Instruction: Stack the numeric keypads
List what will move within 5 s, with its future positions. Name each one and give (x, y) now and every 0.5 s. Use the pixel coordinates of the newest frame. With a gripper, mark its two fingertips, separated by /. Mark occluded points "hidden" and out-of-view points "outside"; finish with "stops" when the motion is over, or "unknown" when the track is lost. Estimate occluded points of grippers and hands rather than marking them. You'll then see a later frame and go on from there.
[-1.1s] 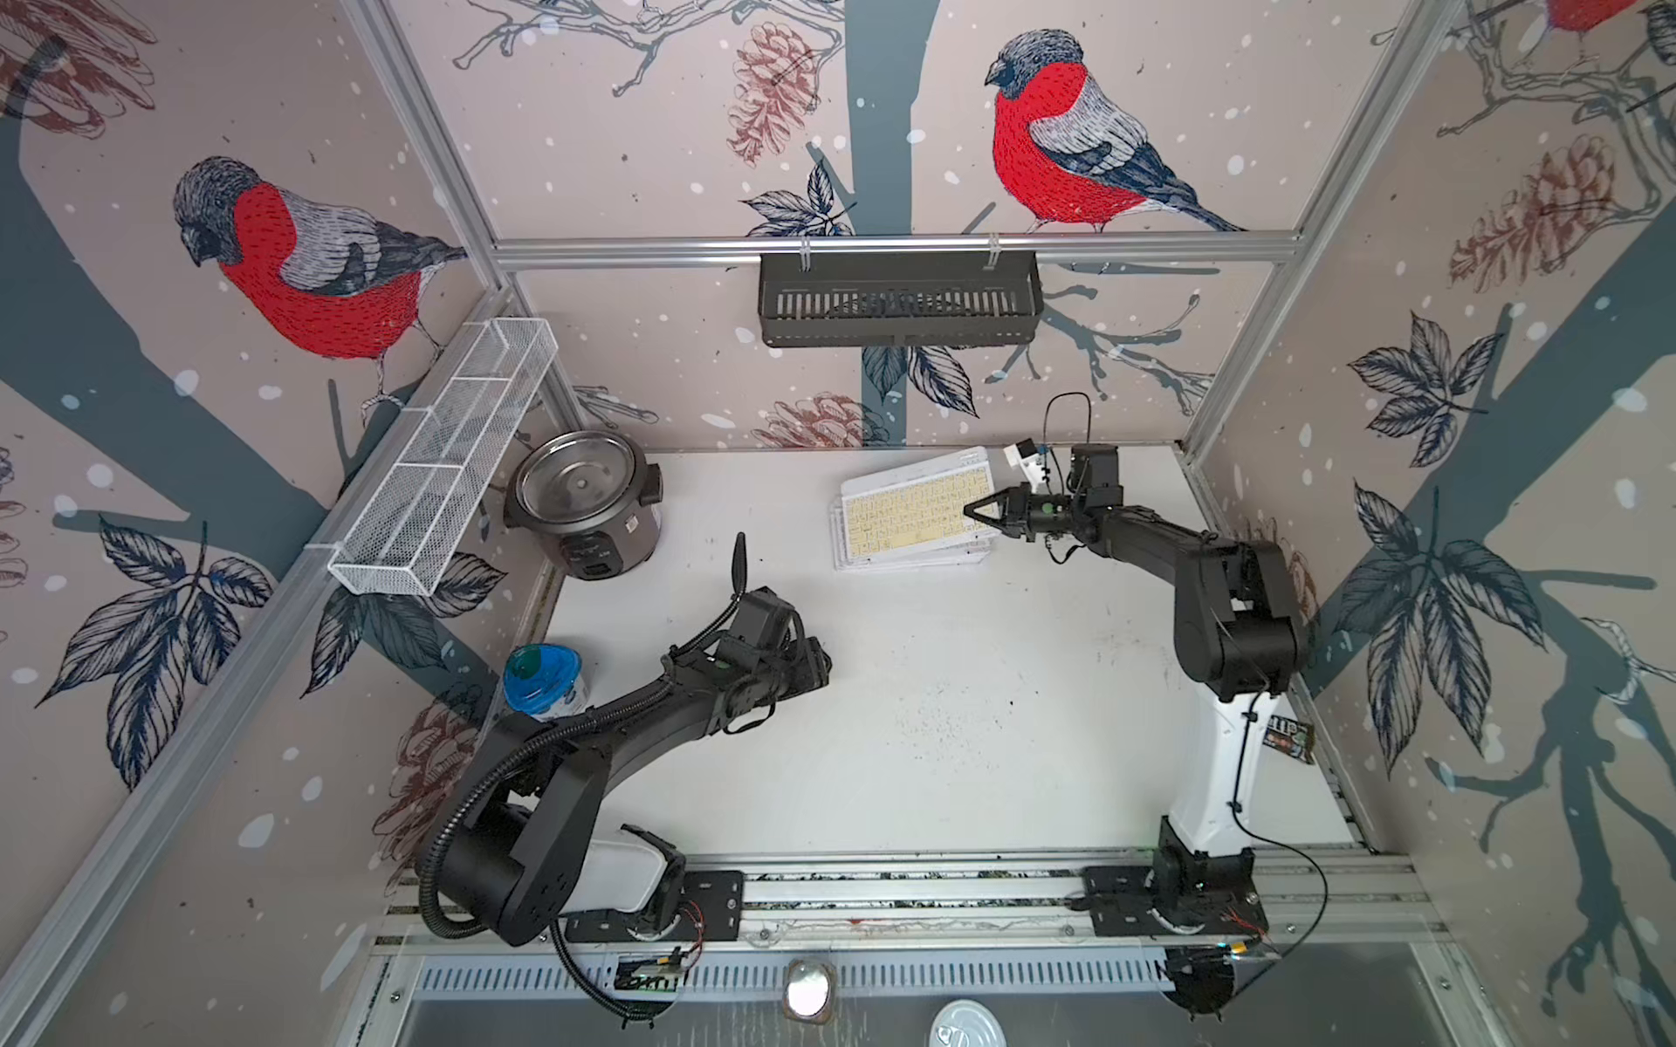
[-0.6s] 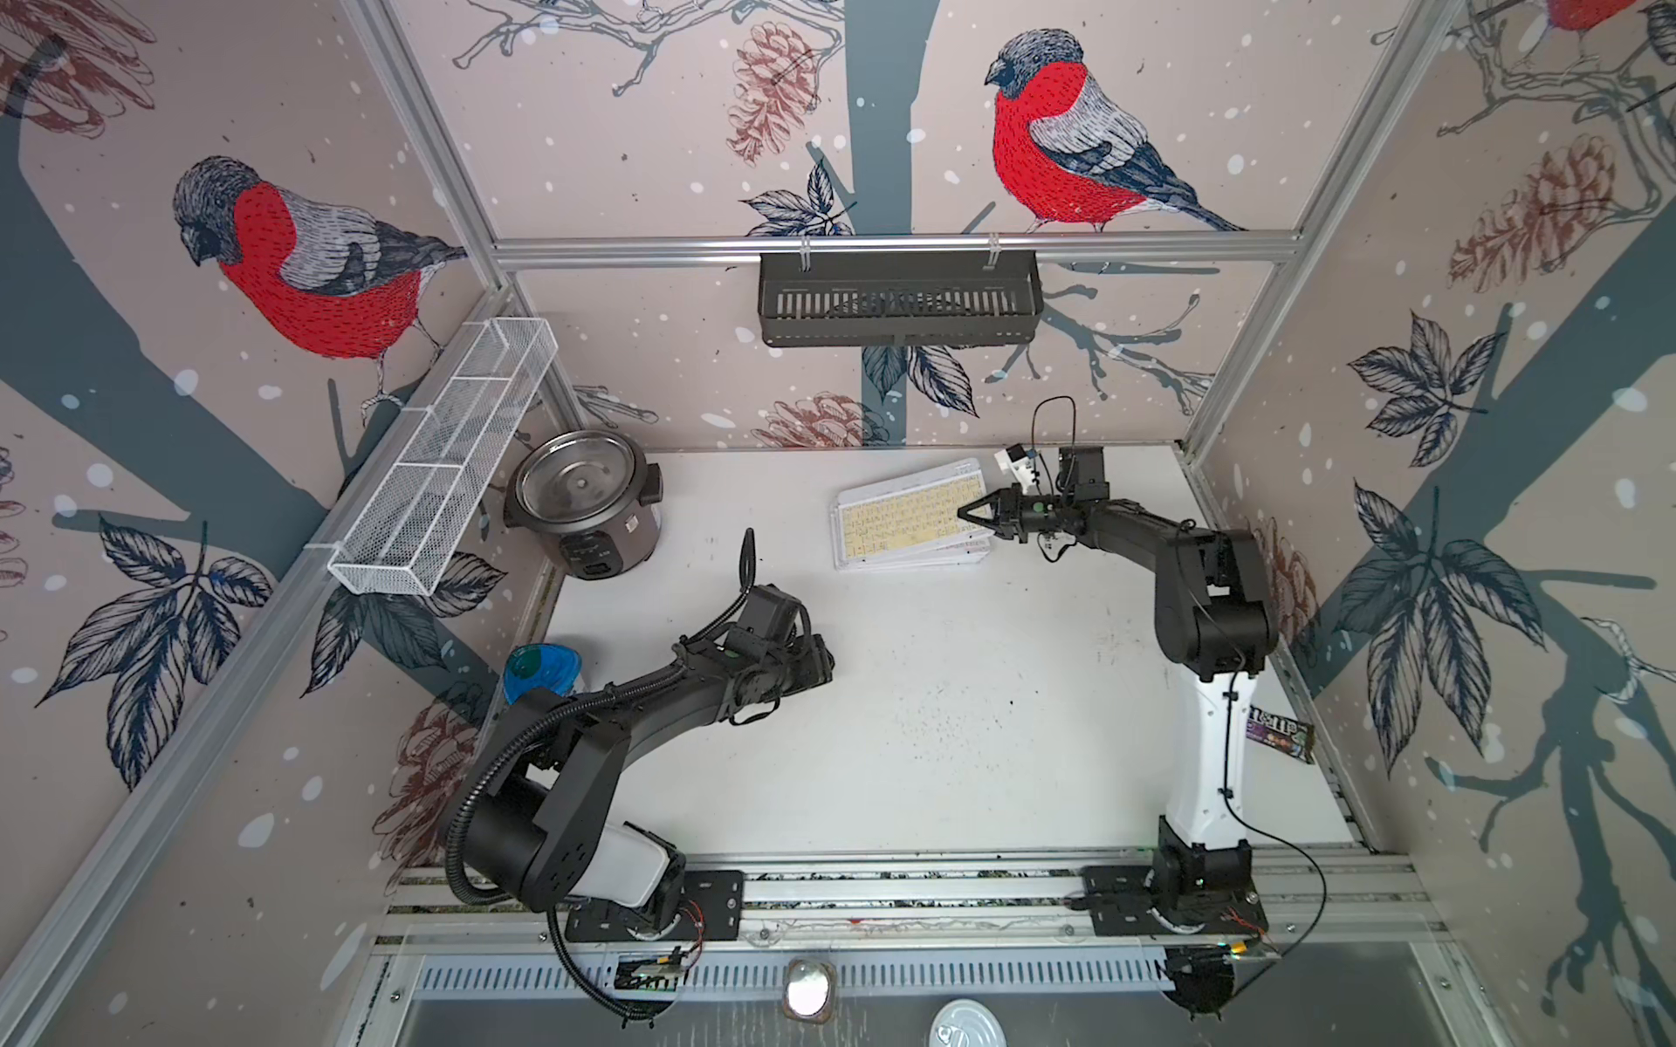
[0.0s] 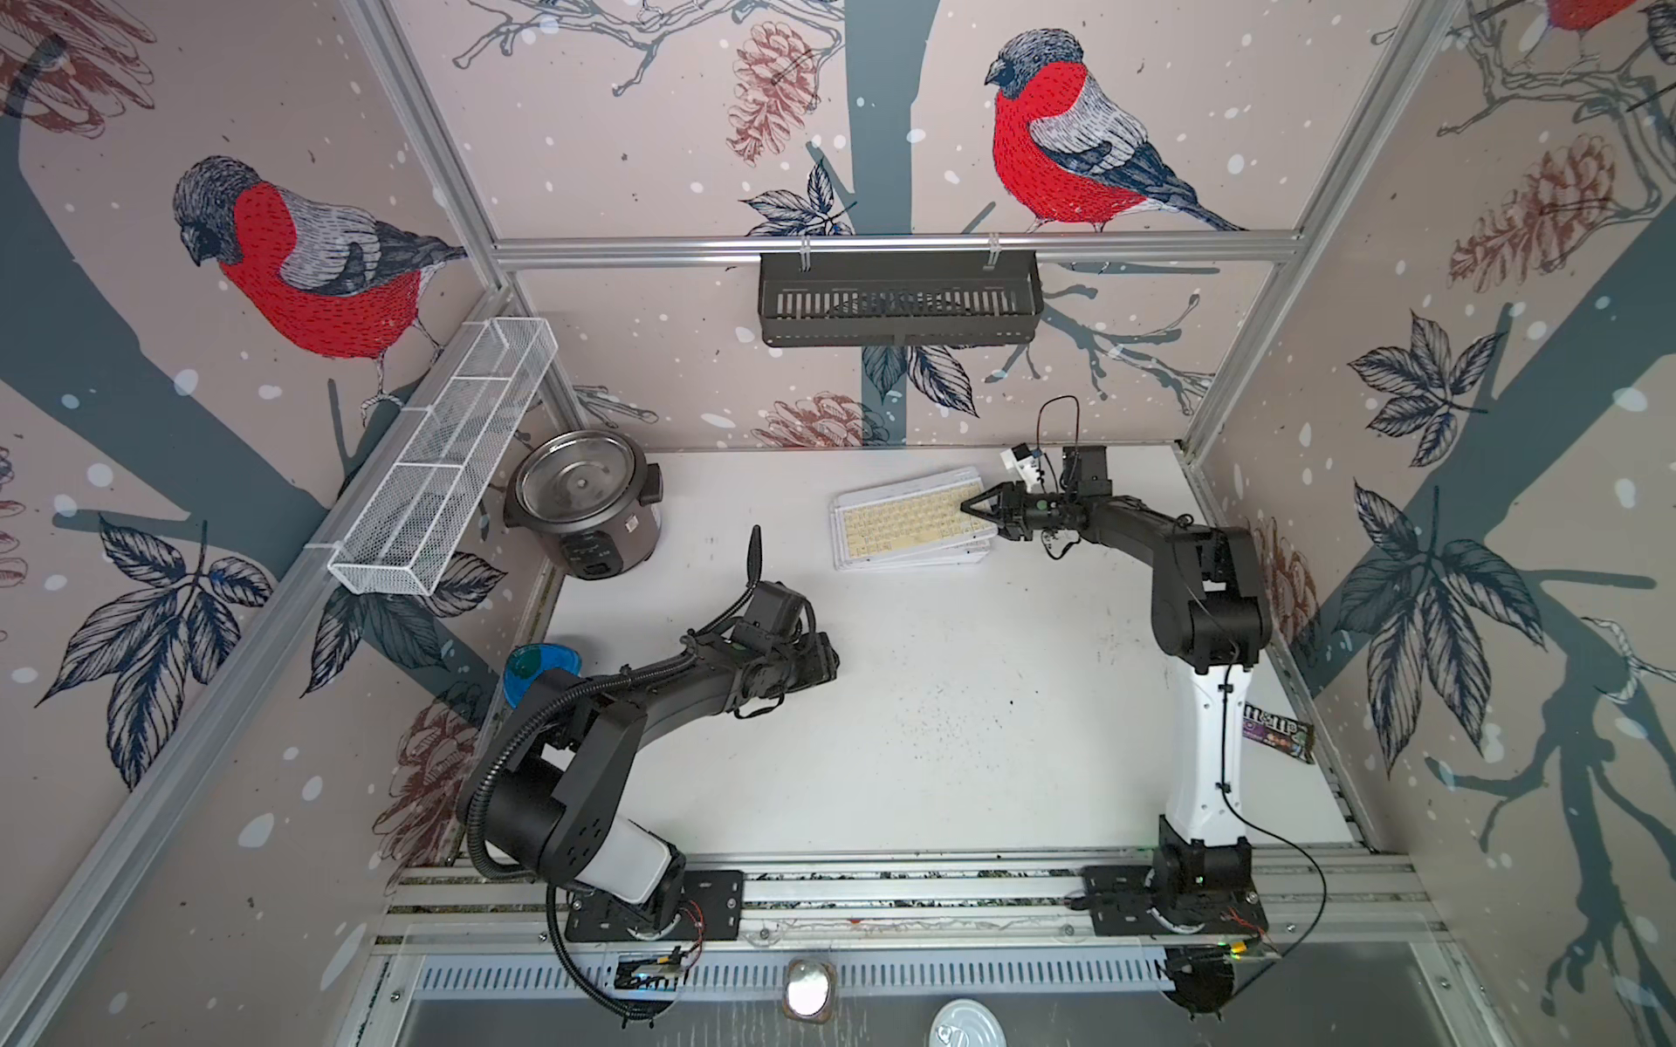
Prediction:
robot's left gripper: (803, 671)/(837, 660) (807, 667)/(841, 656) (809, 666)/(842, 655) (809, 666)/(842, 655) (807, 668)/(840, 657) (781, 637)/(817, 626) (705, 602)/(765, 585) (648, 593)/(713, 572) (605, 606)/(665, 581) (632, 598)/(691, 583) (635, 596)/(696, 582)
robot's right gripper: (962, 506)/(968, 516) (962, 509)/(974, 520) (959, 512)/(975, 522) (961, 512)/(982, 522) (969, 501)/(993, 510) (989, 510)/(1021, 515) (1066, 541)/(1121, 553) (1122, 581)/(1190, 603) (1141, 593)/(1209, 620) (1133, 595)/(1201, 617) (1125, 578)/(1192, 597)

